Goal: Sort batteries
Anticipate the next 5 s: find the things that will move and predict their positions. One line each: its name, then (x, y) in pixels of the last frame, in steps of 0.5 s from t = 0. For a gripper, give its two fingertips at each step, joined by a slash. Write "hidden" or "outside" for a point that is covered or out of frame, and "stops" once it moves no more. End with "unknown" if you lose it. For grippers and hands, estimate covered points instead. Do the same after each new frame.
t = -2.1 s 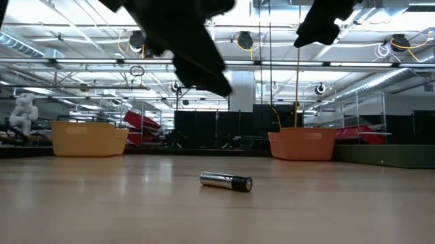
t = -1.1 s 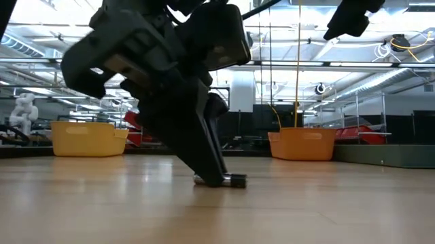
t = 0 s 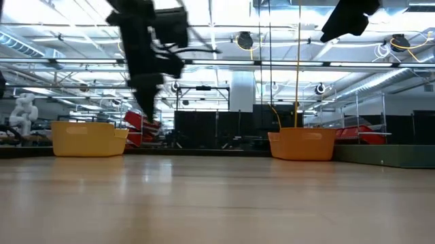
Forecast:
silver and black battery: (150, 119) (95, 137) (39, 155) (40, 155) (40, 155) (41, 155) (41, 155) (41, 155) (42, 155) (47, 154) (60, 146)
robot's left gripper: (154, 122)/(155, 122) (110, 108)/(110, 108) (66, 88)/(65, 87) (44, 123)/(52, 123) (37, 138)/(46, 145) (33, 143)/(47, 146) (44, 141)/(57, 144) (40, 145)/(53, 150) (35, 155)/(49, 160) (46, 159)/(55, 161) (55, 156)/(56, 156)
robot's right gripper: (323, 33)/(322, 41) (314, 32)/(314, 40) (309, 30)/(309, 38) (301, 18)/(301, 27) (305, 20)/(304, 30) (306, 22)/(306, 32) (303, 28)/(303, 37) stops

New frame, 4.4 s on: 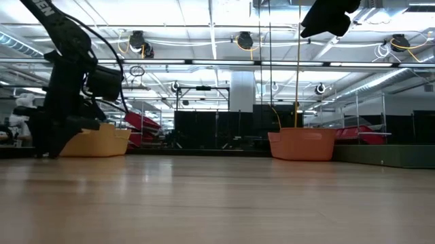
silver and black battery: (45, 155) (57, 148) (80, 134) (103, 119) hidden hidden hidden hidden hidden hidden hidden
robot's left gripper: (43, 158)/(55, 161) (51, 158)/(52, 159) (77, 138)/(77, 138) (137, 92)/(139, 90) (165, 92)/(167, 89) (185, 84)/(187, 81) (186, 82)/(186, 79) (186, 82)/(186, 79) (183, 84)/(183, 81) (179, 87)/(179, 84) (179, 87)/(180, 84)
robot's right gripper: (302, 26)/(302, 36) (302, 26)/(301, 36) (300, 24)/(300, 34) (341, 27)/(337, 40) (399, 51)/(387, 66) outside outside outside outside outside outside

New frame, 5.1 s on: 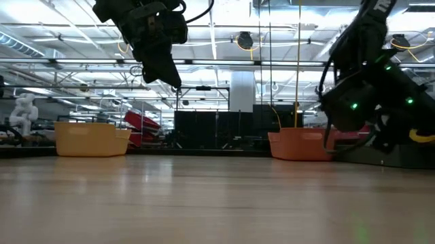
robot's left gripper: (179, 87)/(179, 84) (179, 87)/(179, 84) (174, 89)/(175, 86) (172, 83)/(172, 80) (169, 83)/(169, 81) (169, 83)/(169, 80) (169, 83)/(169, 80) (175, 79)/(175, 76) stops
robot's right gripper: outside outside (418, 152)/outside outside outside outside outside outside outside outside outside

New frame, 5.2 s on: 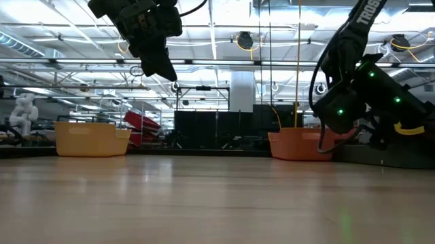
robot's left gripper: (175, 80)/(175, 78) (175, 80)/(175, 78) (175, 80)/(175, 78) (173, 82)/(173, 79) (172, 82)/(172, 80) (176, 80)/(175, 78) (189, 69)/(190, 66) (191, 69)/(192, 65) (200, 46)/(200, 42) (205, 47)/(205, 44) (209, 65)/(211, 62)

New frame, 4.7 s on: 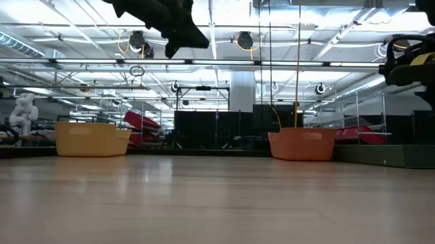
robot's left gripper: (207, 46)/(208, 43) (215, 69)/(217, 66) (202, 56)/(204, 53) (219, 47)/(221, 43) (249, 7)/(251, 2) (234, 29)/(237, 24) (234, 29)/(237, 25) (232, 33)/(234, 29) (231, 32)/(234, 28) (224, 39)/(227, 35) (218, 48)/(220, 44)
robot's right gripper: outside (419, 140)/(419, 140) (390, 132)/(390, 132) (381, 130)/(381, 130) (383, 129)/(383, 129) (338, 114)/(338, 114) (341, 117)/(341, 117) (344, 123)/(344, 123) (331, 119)/(331, 119) (314, 118)/(314, 118) (344, 126)/(347, 128)

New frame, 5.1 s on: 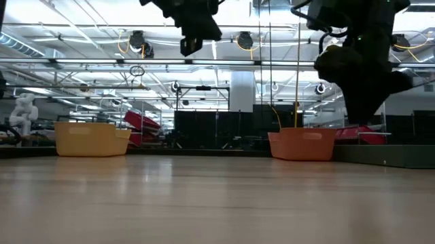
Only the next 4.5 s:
robot's left gripper: (218, 43)/(219, 39) (236, 3)/outside (232, 21)/(232, 16) (226, 18)/(226, 14) (228, 14)/(228, 9) (225, 18)/(224, 13) (225, 21)/(224, 16) (225, 21)/(225, 16) (219, 18)/(219, 13) (219, 18)/(219, 13)
robot's right gripper: (353, 124)/(360, 126) (361, 117)/(381, 121) (365, 122)/(385, 127) (432, 128)/outside outside outside outside outside outside outside

